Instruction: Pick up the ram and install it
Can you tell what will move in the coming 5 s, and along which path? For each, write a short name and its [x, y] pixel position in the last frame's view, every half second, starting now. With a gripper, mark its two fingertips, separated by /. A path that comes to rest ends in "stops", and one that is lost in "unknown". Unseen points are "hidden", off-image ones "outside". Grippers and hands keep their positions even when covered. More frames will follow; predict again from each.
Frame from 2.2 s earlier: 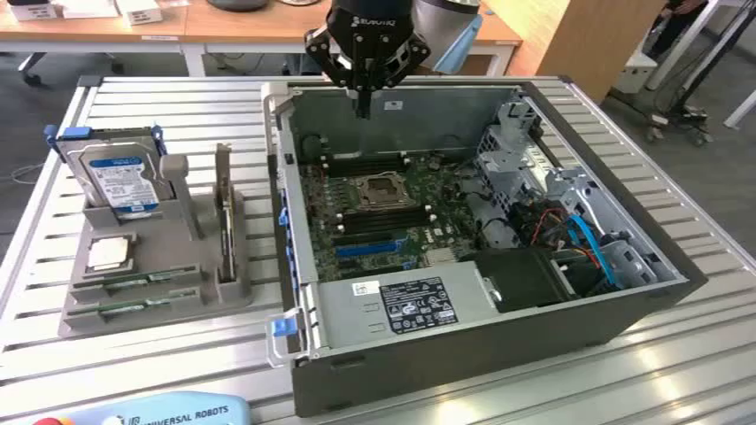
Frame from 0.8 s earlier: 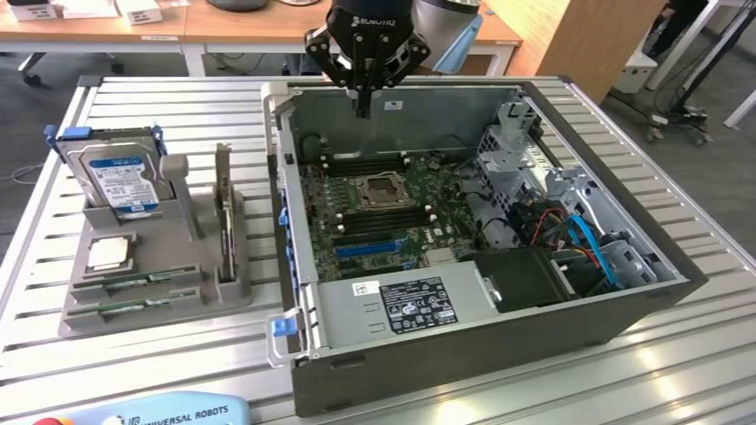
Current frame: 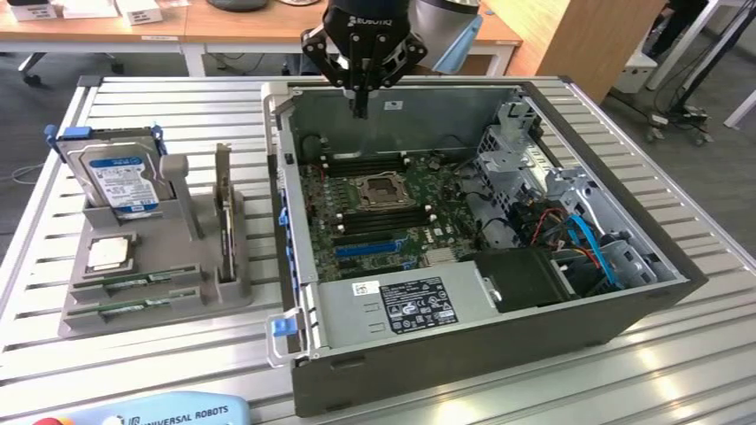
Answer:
robot gripper: [357, 117]/[364, 117] [348, 117]/[355, 117] [339, 118]/[346, 118] [330, 118]/[337, 118] [318, 118]/[325, 118] [305, 119]/[312, 119] [292, 119]/[299, 119] [279, 119]/[286, 119] [269, 120]/[276, 120] [258, 121]/[266, 121] [247, 122]/[255, 122]

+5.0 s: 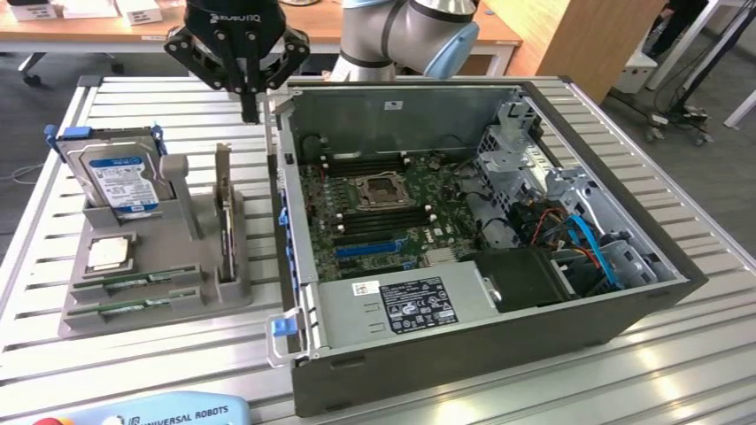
robot gripper: [247, 122]/[255, 122] [234, 122]/[243, 122] [221, 123]/[230, 123] [207, 124]/[216, 124] [194, 124]/[202, 124] [180, 125]/[188, 125] [166, 125]/[175, 125] [154, 126]/[162, 126] [141, 127]/[150, 127] [129, 128]/[137, 127] [117, 129]/[125, 127]

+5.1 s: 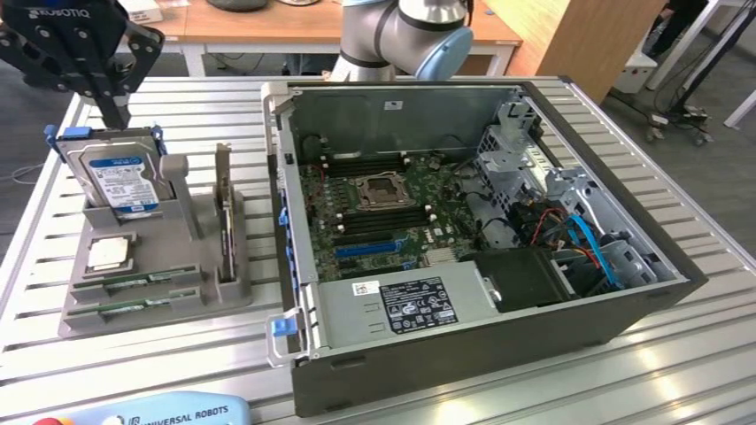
robot gripper: [115, 129]/[123, 127] [109, 129]/[117, 128] [106, 129]/[114, 129] [105, 131]/[114, 131] [104, 135]/[112, 135] [102, 140]/[111, 139] [100, 144]/[109, 144] [99, 149]/[108, 148] [97, 154]/[107, 153] [96, 159]/[105, 157] [95, 163]/[104, 162]

